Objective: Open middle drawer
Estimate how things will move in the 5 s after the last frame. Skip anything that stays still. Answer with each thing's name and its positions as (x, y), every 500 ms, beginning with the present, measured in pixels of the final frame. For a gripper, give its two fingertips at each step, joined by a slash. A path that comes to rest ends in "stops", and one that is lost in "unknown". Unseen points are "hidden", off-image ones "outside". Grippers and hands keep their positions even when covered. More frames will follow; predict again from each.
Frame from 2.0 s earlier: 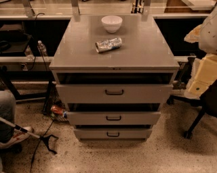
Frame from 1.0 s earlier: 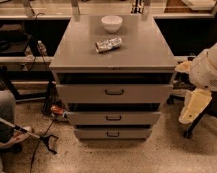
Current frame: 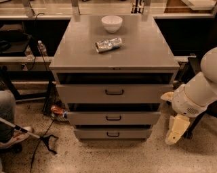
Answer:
robot gripper with yellow fingers: (161, 98)/(168, 142) (155, 103)/(160, 144) (149, 108)/(151, 146) (141, 109)/(141, 144) (138, 111)/(137, 144) (138, 112)/(138, 144) (138, 113)/(138, 144) (135, 110)/(135, 141) (133, 107)/(132, 136) (131, 106)/(129, 132) (131, 110)/(128, 128)

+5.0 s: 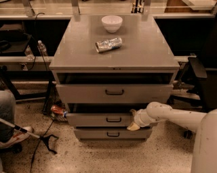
gray drawer with black handle: (113, 114) (113, 117) (113, 119) (113, 119) (113, 121) (113, 123) (113, 125) (113, 126) (113, 127) stops
robot gripper with yellow fingers: (131, 110)/(128, 128) (131, 116)/(129, 128) (131, 118)/(129, 129) (131, 119)/(129, 129) (131, 122)/(130, 133) (132, 126)/(131, 137) (133, 129)/(131, 141) (134, 132)/(131, 143) (134, 133)/(132, 145) (135, 135)/(132, 147) (135, 136)/(133, 148)

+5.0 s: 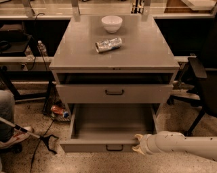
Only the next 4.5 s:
gray drawer with black handle: (113, 129) (113, 129) (113, 129) (113, 130) (113, 130) (113, 131) (113, 132) stops
robot gripper with yellow fingers: (135, 136)/(133, 148) (135, 136)/(133, 148) (135, 137)/(132, 149) (135, 138)/(132, 150) (135, 139)/(133, 151) (135, 140)/(133, 152) (136, 142)/(133, 154) (136, 143)/(133, 157) (136, 144)/(133, 162) (137, 144)/(133, 165)

